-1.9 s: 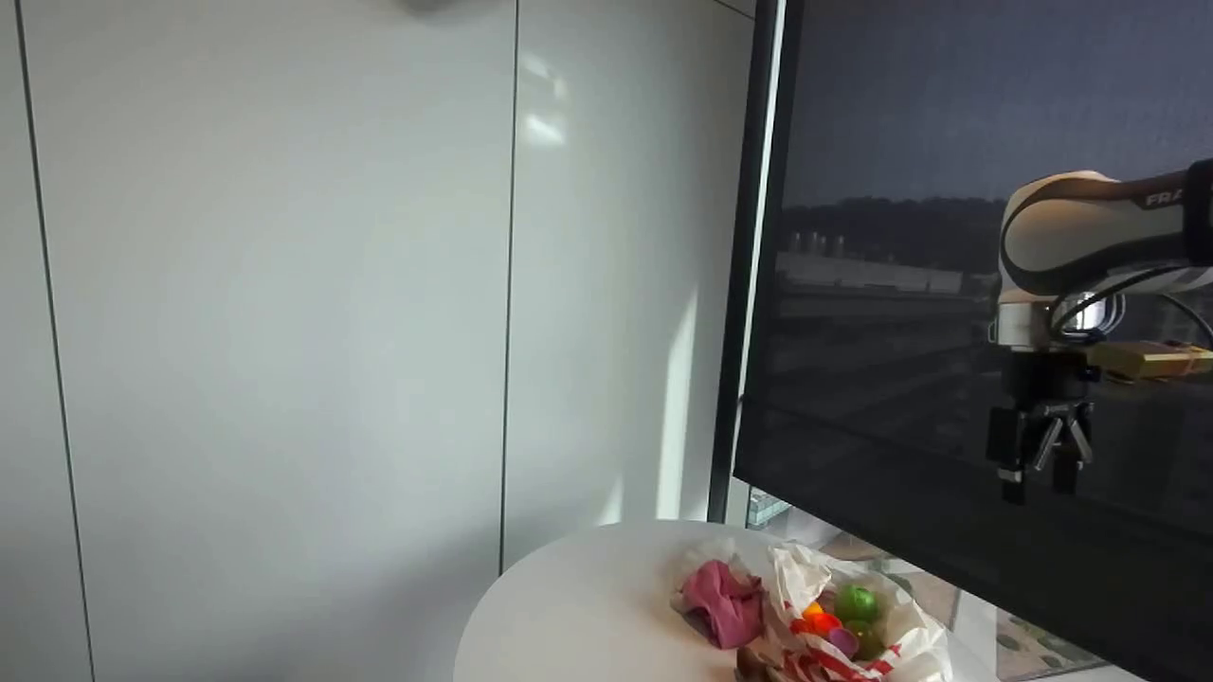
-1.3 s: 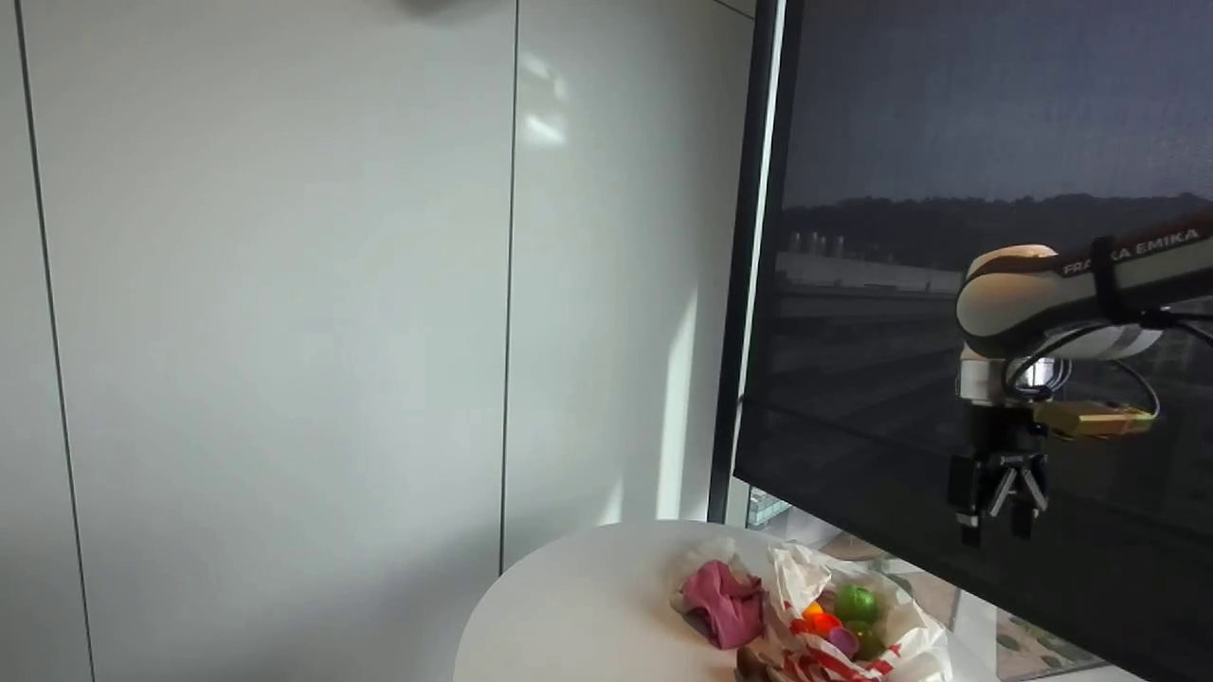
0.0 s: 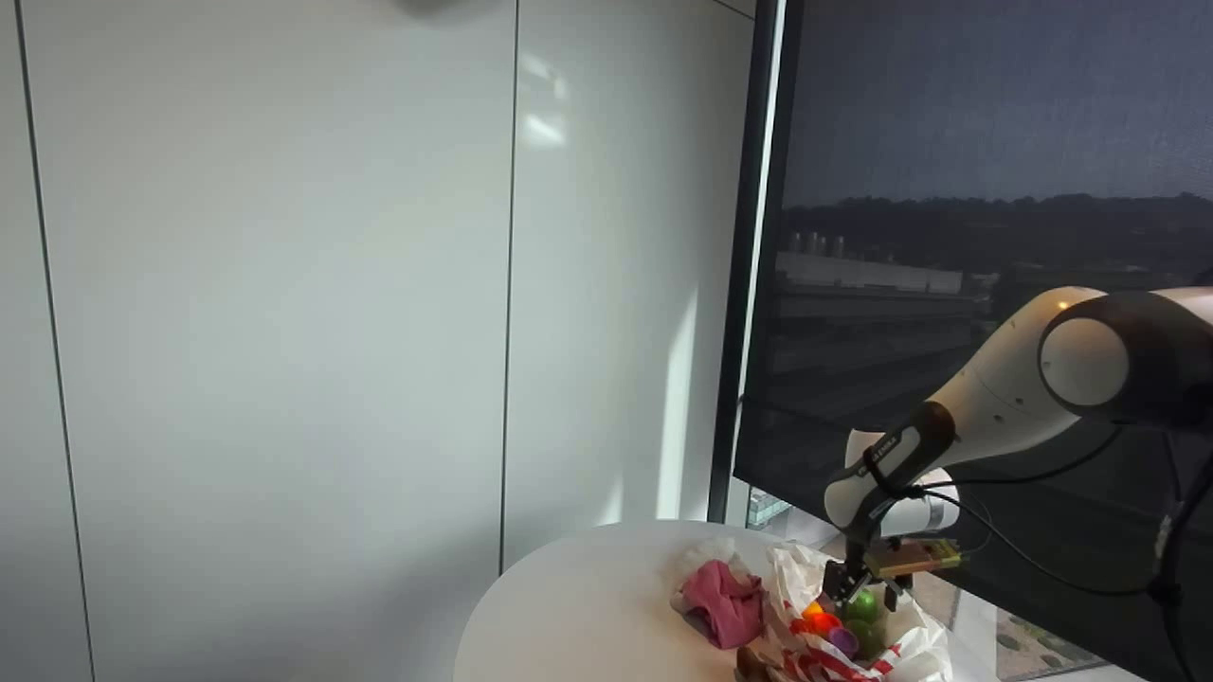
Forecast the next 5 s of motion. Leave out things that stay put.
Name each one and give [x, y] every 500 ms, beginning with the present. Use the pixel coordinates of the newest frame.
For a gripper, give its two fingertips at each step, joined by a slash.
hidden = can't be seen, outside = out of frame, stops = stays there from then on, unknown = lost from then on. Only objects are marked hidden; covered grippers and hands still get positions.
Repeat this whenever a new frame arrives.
bright green apple: [857, 604] [857, 604] [857, 604] [857, 604] [857, 604] [855, 603] [855, 602] [842, 590] [821, 568] [795, 575] [765, 615]
gripper: [888, 608]/[844, 616] [884, 600]/[840, 606] [884, 606]/[840, 612] [880, 606]/[837, 610] [886, 599]/[840, 600] [879, 601]/[834, 600] [878, 607]/[840, 606] [881, 578]/[842, 577] [861, 539]/[826, 543] [797, 581]/[768, 591] [749, 633]/[721, 650]

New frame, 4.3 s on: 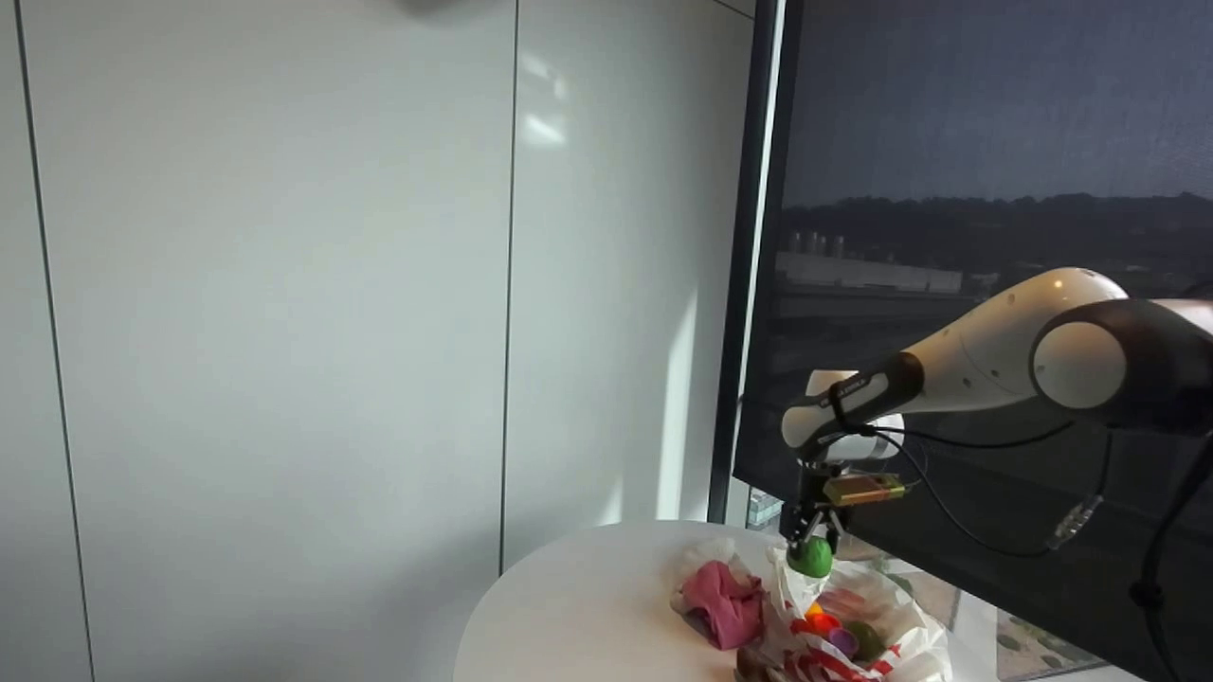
bright green apple: [809, 557] [779, 596] [749, 636] [720, 673] stops
gripper: [830, 551]/[799, 558] [763, 611]/[735, 626] [737, 648]/[709, 668] [733, 667]/outside [745, 627]/[711, 647] [852, 570]/[812, 580] [887, 606]/[841, 614] [882, 623]/[835, 627] [887, 623]/[838, 623] [892, 631]/[842, 630] [883, 634]/[850, 632]

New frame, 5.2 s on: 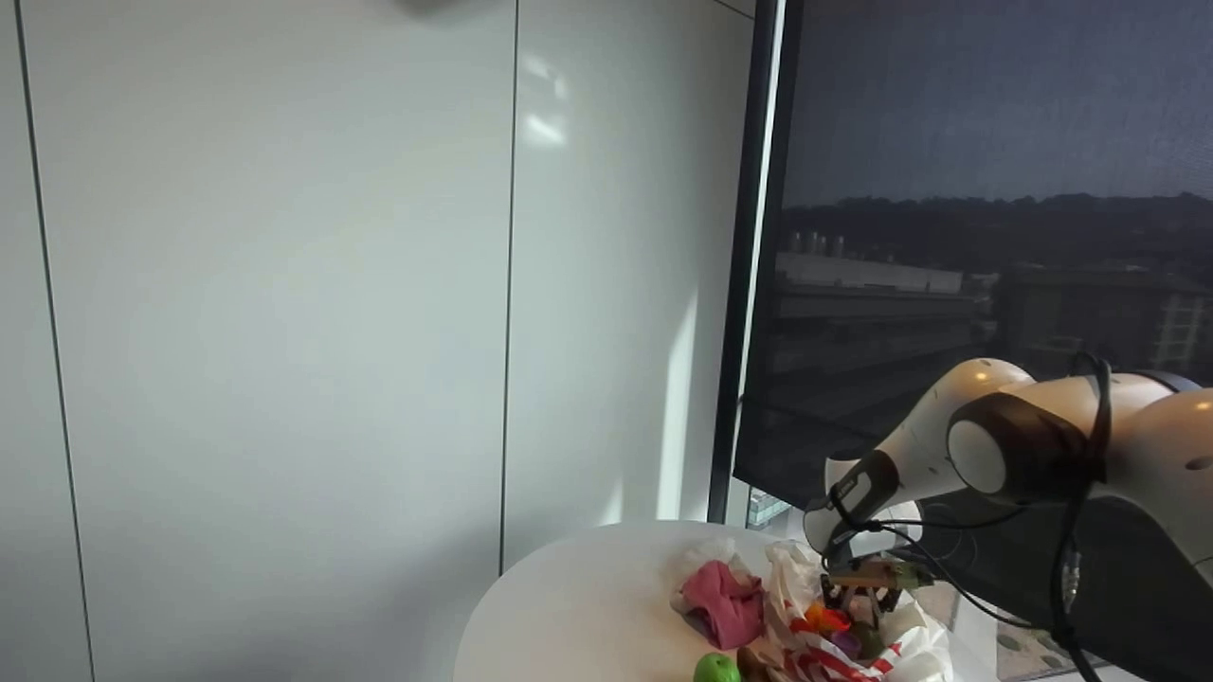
dark green fruit: [864, 642] [862, 638] [862, 638] [862, 638] [862, 638] [862, 638] [868, 640] [870, 621] [843, 560] [769, 558] [713, 599]
gripper: [876, 626]/[853, 624] [870, 617]/[859, 616] [890, 627]/[850, 625] [893, 633]/[843, 631] [897, 628]/[847, 626] [900, 629]/[850, 627] [896, 639]/[850, 637] [888, 627]/[853, 626] [867, 557]/[834, 555] [787, 555]/[756, 555] [731, 593]/[701, 596]

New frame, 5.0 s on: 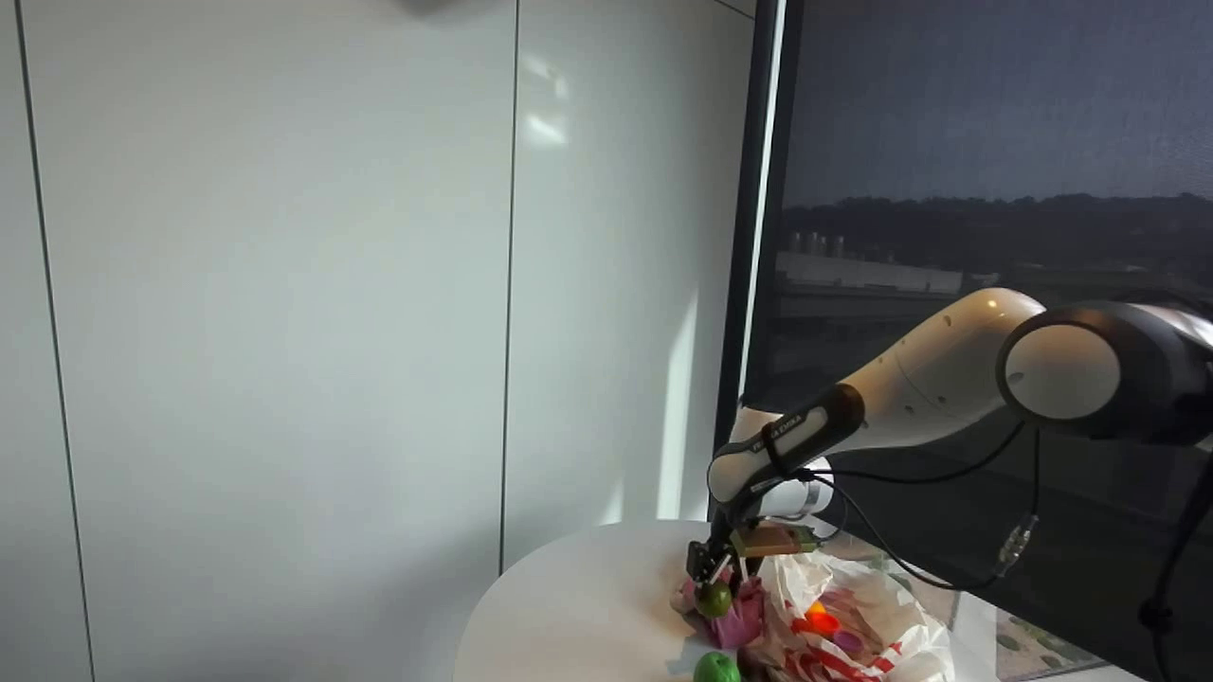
dark green fruit: [713, 599] [691, 647] [680, 661] stops
gripper: [731, 593]/[701, 596] [707, 638]/[678, 647] [718, 634]/[679, 646] [803, 581]/[762, 587] [871, 590]/[828, 597] [871, 622]/[828, 630] [866, 626]/[824, 634] [863, 639]/[825, 646] [845, 638]/[831, 640] [845, 632]/[829, 635] [854, 622]/[815, 629]

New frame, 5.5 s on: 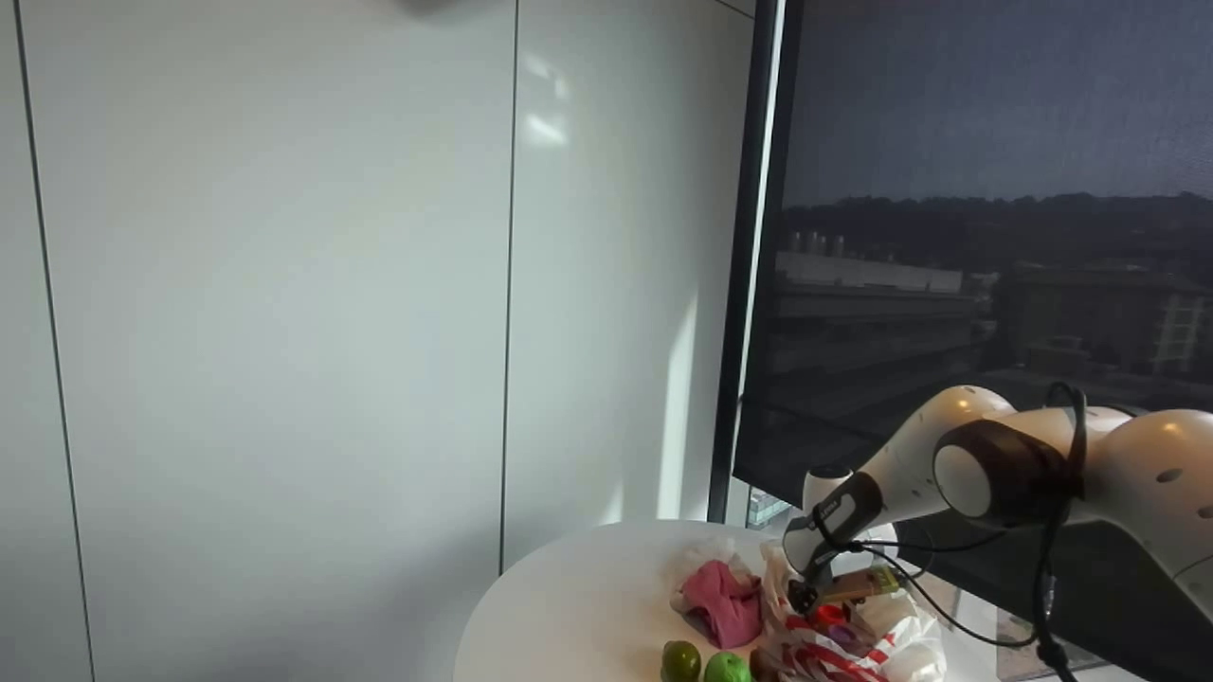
red and yellow fruit: [832, 619] [841, 606] [850, 592] [857, 596] [859, 648] hidden hidden hidden hidden hidden hidden
gripper: [846, 618]/[807, 625] [843, 610]/[821, 614] [857, 566]/[836, 573] [862, 588]/[844, 598] [855, 654]/[838, 667] outside outside [854, 636]/[817, 655] [871, 608]/[828, 620] [858, 621]/[816, 633] [864, 626]/[823, 639]

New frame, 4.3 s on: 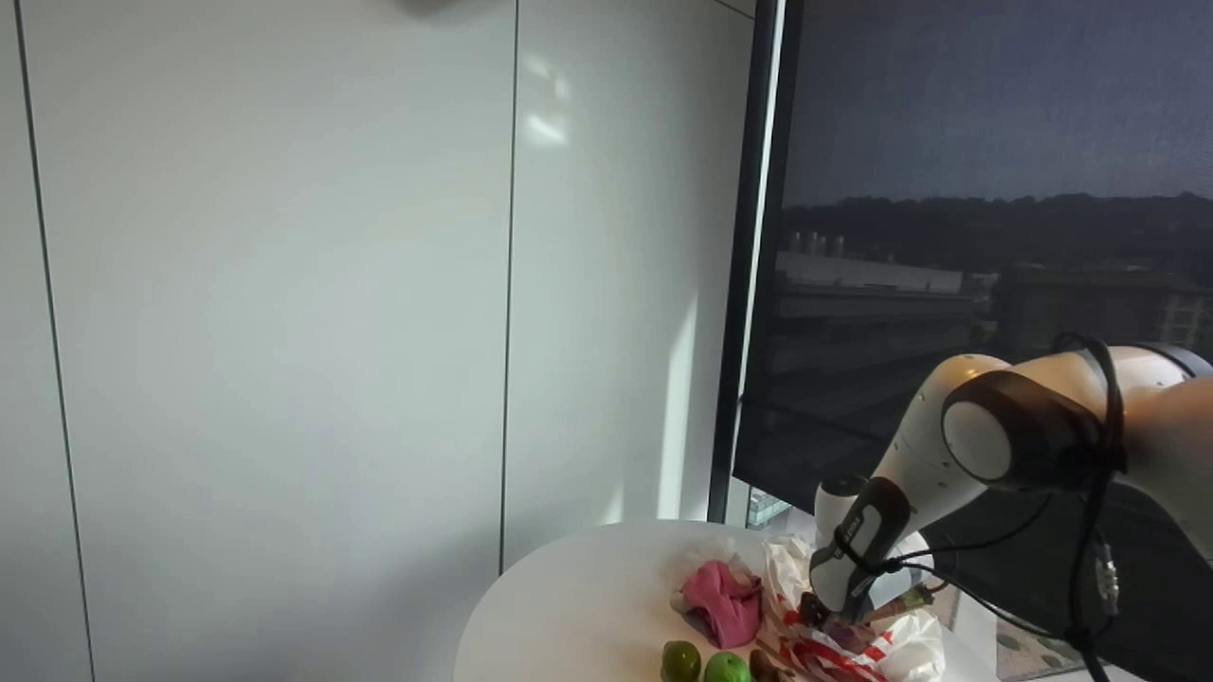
yellow tub with purple lid: [840, 638] hidden hidden [841, 638] [841, 635] [843, 635] [844, 635] [846, 634] [850, 631] [857, 605] [863, 610]
gripper: [863, 622]/[820, 634] [860, 623]/[819, 636] [857, 629]/[830, 637] [853, 615]/[845, 617] [869, 604]/[850, 608] [871, 621]/[828, 630] [870, 627]/[825, 636] [866, 623]/[825, 632] [860, 625]/[832, 630] [867, 597]/[840, 602] [874, 593]/[847, 601]

